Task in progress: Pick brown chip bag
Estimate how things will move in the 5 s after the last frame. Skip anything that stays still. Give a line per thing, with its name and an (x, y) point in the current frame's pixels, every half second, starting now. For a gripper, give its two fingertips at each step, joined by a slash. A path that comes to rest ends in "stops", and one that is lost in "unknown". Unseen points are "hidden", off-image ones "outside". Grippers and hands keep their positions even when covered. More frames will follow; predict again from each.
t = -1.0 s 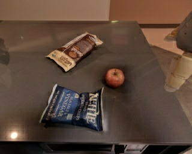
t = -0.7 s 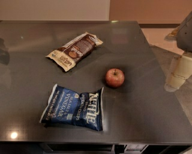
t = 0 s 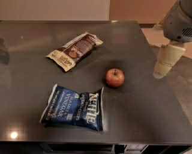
robot gripper: (158, 77)/(154, 28) (144, 65)/(140, 22) (131, 58)/(126, 20) (121, 55)/(117, 19) (112, 51)/(110, 19) (108, 50)/(107, 19) (104, 49)/(104, 19) (100, 48)/(101, 20) (96, 48)/(98, 22) (91, 50)/(92, 26) (87, 53)/(87, 31)

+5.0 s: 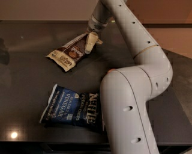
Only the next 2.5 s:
brown chip bag: (75, 51) (74, 51) (73, 51) (71, 50) (71, 44) (72, 34)
robot gripper: (87, 53)/(87, 31) (86, 54)/(86, 35) (85, 53)/(84, 43) (83, 47)/(83, 42) (82, 38)/(81, 34) (84, 27)/(83, 22)

